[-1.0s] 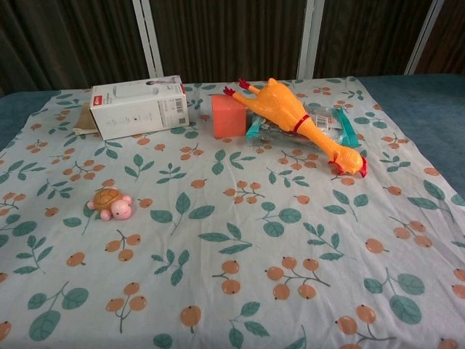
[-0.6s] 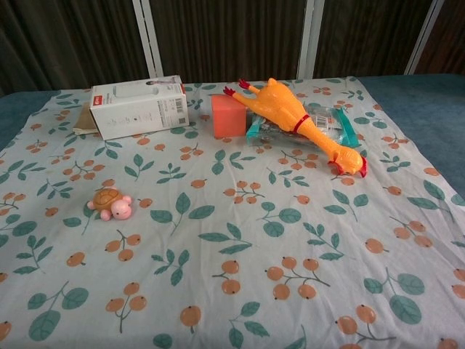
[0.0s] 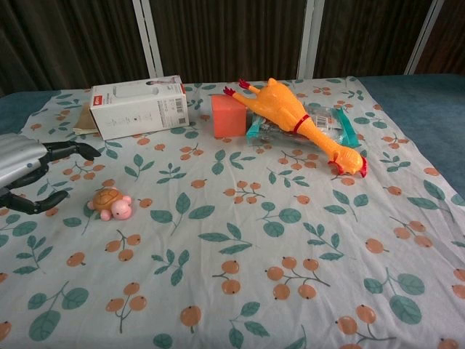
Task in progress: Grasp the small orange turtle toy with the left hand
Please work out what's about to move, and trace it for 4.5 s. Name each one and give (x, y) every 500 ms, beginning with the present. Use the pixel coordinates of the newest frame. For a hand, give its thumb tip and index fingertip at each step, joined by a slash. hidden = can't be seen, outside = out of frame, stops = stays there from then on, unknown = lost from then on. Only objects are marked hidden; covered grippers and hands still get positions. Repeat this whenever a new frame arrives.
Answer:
small orange and pink turtle toy: (110, 204) (110, 204) (106, 207) (108, 194) (112, 196) (113, 199) (109, 200) (110, 203) stops
left robot hand: (67, 193)/(100, 155) (99, 209)/(132, 181) (100, 209)/(116, 198) (101, 195)/(119, 182) (101, 198)/(124, 181) (102, 199)/(120, 187) (104, 197)/(114, 189) (102, 191)/(125, 162) (44, 183)/(77, 124) outside

